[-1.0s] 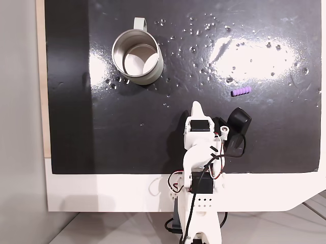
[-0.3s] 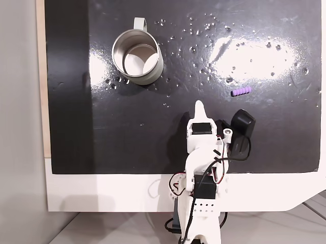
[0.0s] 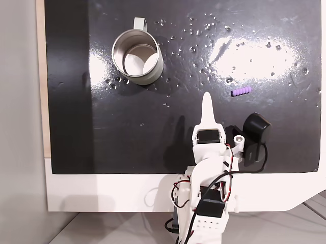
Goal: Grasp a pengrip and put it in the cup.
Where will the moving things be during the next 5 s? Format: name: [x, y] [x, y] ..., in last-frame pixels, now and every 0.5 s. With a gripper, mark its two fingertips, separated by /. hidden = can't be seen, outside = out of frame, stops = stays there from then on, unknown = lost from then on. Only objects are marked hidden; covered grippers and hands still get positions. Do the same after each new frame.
gripper: [211, 114]/[211, 97] [238, 109]/[241, 83] [238, 104]/[236, 79] [243, 99]/[241, 78] [243, 100]/[241, 86] [243, 99]/[243, 99] [242, 91]/[242, 91] [193, 76]/[193, 76] [159, 57]/[159, 57] [133, 57]/[133, 56] [131, 59]/[121, 23]

